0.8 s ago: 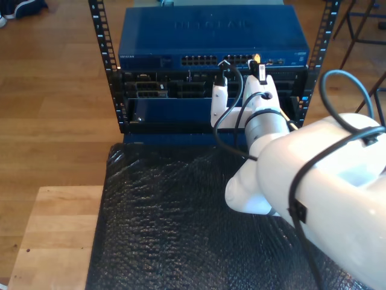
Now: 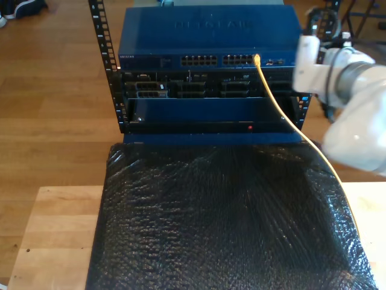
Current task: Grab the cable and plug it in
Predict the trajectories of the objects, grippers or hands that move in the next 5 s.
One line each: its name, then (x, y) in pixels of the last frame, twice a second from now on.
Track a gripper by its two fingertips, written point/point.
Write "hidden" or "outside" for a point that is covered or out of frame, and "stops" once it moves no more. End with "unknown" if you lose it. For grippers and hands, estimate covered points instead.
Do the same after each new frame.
robot's right gripper: (325, 93)/(330, 57) outside outside outside outside outside outside outside stops

